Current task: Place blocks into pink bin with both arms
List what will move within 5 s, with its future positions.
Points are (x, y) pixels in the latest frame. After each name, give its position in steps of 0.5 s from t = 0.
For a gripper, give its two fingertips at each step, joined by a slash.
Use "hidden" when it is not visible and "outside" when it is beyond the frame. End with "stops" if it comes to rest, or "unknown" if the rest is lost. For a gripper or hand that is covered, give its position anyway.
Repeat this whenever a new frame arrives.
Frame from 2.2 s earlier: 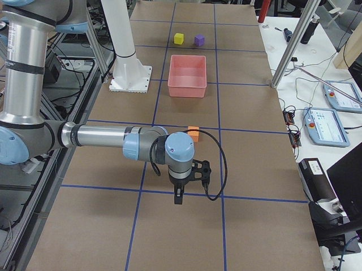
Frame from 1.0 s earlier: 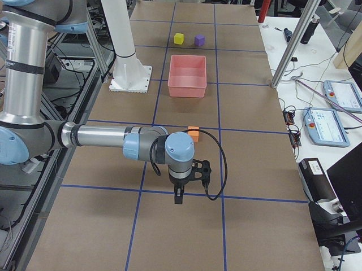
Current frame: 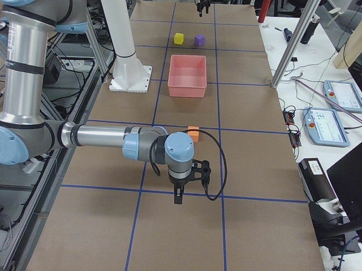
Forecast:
purple block: (199, 40) (199, 40) (199, 40) (199, 41) (199, 41) (199, 42) (196, 45) (194, 48) (190, 57) (186, 67) (183, 75)
robot's left gripper: (206, 13)/(200, 16) (204, 26)/(198, 29) (203, 32)/(196, 35) (202, 35)/(195, 39) (200, 38)/(193, 41) (199, 41)/(195, 43) (201, 39)/(197, 41) (194, 47)/(192, 49) (183, 59)/(181, 62) stops
robot's right gripper: (180, 178)/(179, 199) (180, 178)/(179, 199) (180, 178)/(179, 199) (180, 179)/(179, 200) (180, 179)/(178, 200) (180, 179)/(179, 199) (184, 176)/(184, 197) (190, 167)/(190, 187) (196, 151)/(195, 170) (198, 135)/(196, 151) (196, 124)/(194, 138)

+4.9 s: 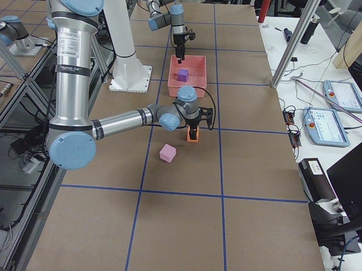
orange block: (193, 134) (193, 134) (194, 130) (195, 125) (193, 105) (190, 84) (189, 76) (188, 79) stops
robot's left gripper: (183, 60)/(179, 64) (183, 60)/(180, 64) (183, 61)/(179, 64) (186, 54)/(182, 57) (194, 34)/(188, 37) (194, 21)/(188, 25) (190, 18)/(186, 22) (186, 24)/(183, 28) (182, 30)/(178, 35) (180, 33)/(176, 38) (180, 37)/(177, 41)
robot's right gripper: (197, 125)/(195, 139) (192, 124)/(192, 137) (192, 128)/(191, 139) (195, 120)/(194, 129) (199, 94)/(196, 101) (193, 71)/(189, 78) (190, 65)/(184, 74) (194, 71)/(190, 81) (195, 78)/(193, 89) (197, 86)/(196, 97) (198, 99)/(199, 111)

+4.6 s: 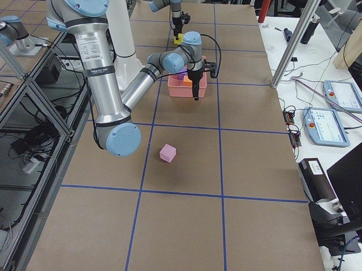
yellow block: (179, 38) (180, 40) (182, 41) (186, 49) (194, 70) (192, 75) stops
pink block: (167, 153) (167, 153) (167, 153) (167, 153) (167, 153) (167, 153) (167, 153) (167, 153) (168, 153) (174, 144) (185, 122)
robot's left gripper: (180, 34)/(176, 39) (179, 38)/(177, 41) (180, 37)/(178, 39) (185, 44)/(184, 46) (189, 49)/(189, 53) (189, 49)/(189, 53) (189, 49)/(189, 53) (190, 49)/(190, 53) (191, 49)/(190, 54) (196, 38)/(192, 43) (205, 18)/(199, 24)
robot's right gripper: (197, 89)/(197, 100) (197, 103)/(199, 115) (194, 121)/(196, 135) (186, 135)/(187, 150) (187, 137)/(186, 152) (182, 139)/(177, 154) (175, 143)/(169, 157) (172, 145)/(165, 158) (172, 148)/(166, 158) (177, 142)/(173, 151) (188, 120)/(184, 128)

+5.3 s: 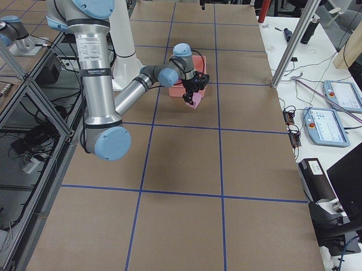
pink block: (193, 100) (187, 94) (181, 87) hidden hidden hidden (178, 86) stops
robot's left gripper: (207, 3)/(202, 9) outside outside outside stops
robot's right gripper: (196, 97)/(192, 104) (193, 73)/(188, 79) (183, 71)/(179, 76) (188, 68)/(182, 77) (205, 77)/(202, 88) (215, 113)/(217, 128) (206, 152)/(211, 171) (191, 180)/(194, 200) (188, 184)/(190, 205) stops

